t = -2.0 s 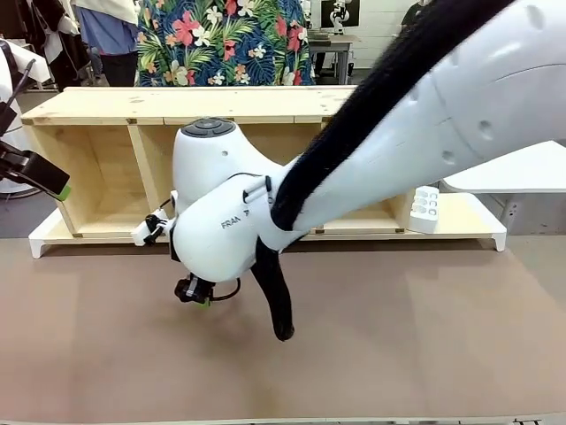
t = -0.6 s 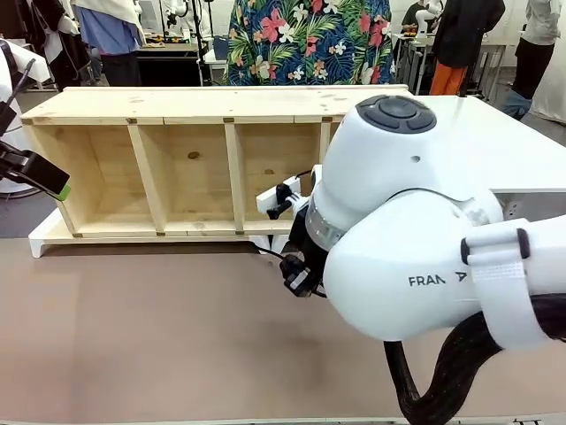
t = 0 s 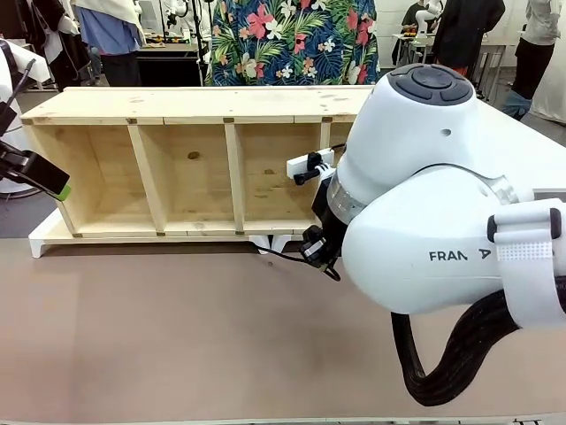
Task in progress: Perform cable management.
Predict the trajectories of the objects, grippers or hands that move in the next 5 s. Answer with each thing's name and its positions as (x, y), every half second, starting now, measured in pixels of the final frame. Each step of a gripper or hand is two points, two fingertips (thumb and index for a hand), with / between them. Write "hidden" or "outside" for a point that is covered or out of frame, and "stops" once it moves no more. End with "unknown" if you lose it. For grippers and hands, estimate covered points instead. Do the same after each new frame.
black power cable: (305, 262) (309, 258) (312, 254) (324, 243) (364, 236) (391, 228) (395, 236) (390, 225) (385, 214) (382, 216) (381, 221)
robot's right gripper: (329, 264)/(323, 267) (330, 263)/(324, 266) (330, 262)/(324, 265) (371, 224)/(364, 226) (442, 194)/(434, 195) (505, 181)/(497, 181) (504, 178)/(496, 178) (484, 169)/(478, 170) (480, 143)/(473, 143) (463, 136)/(457, 137) (461, 144)/(455, 145)

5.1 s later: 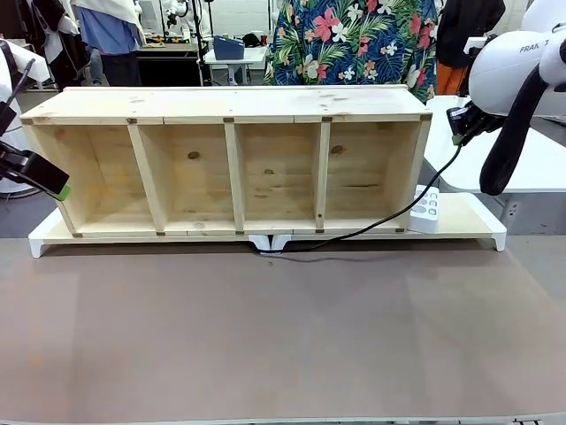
black power cable: (380, 222) (380, 222) (380, 222) (380, 222) (378, 220) (375, 219) (374, 219) (371, 220) (370, 221) (368, 221) (376, 229)
human hand: outside outside outside (474, 143)/(463, 164) (472, 152)/(462, 163) (470, 161)/(461, 163) (469, 158)/(461, 165) (461, 150)/(458, 167) (457, 156)/(447, 184) (454, 163)/(436, 201) (477, 179)/(463, 205)
robot's right gripper: (461, 143)/(455, 144) (461, 144)/(455, 144) (461, 144)/(455, 144) (461, 144)/(455, 144) (461, 144)/(455, 144) (461, 144)/(455, 144) (464, 144)/(450, 144) (473, 145)/(438, 146) (477, 139)/(436, 142) stops

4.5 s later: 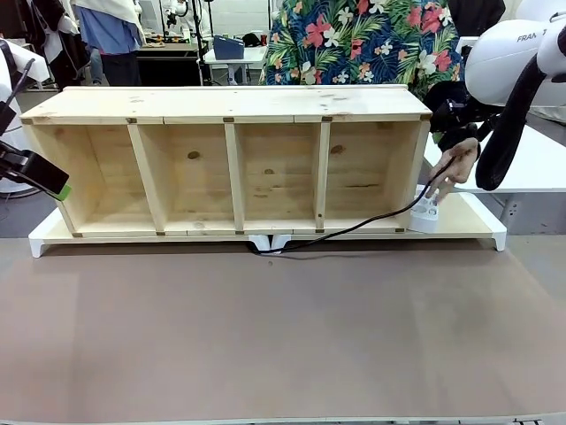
black power cable: (368, 221) (376, 229) (384, 237) (403, 261) (426, 317) (414, 323) (409, 330) (404, 336) stops
human hand: (454, 163)/(436, 201) (477, 179)/(463, 205) (500, 194)/(489, 208) (533, 198)/(527, 208) (521, 161)/(526, 177) (459, 139)/(463, 156) (444, 158)/(444, 171) (428, 176)/(425, 186) (424, 182)/(422, 192) (424, 184)/(433, 197) (428, 181)/(444, 192)

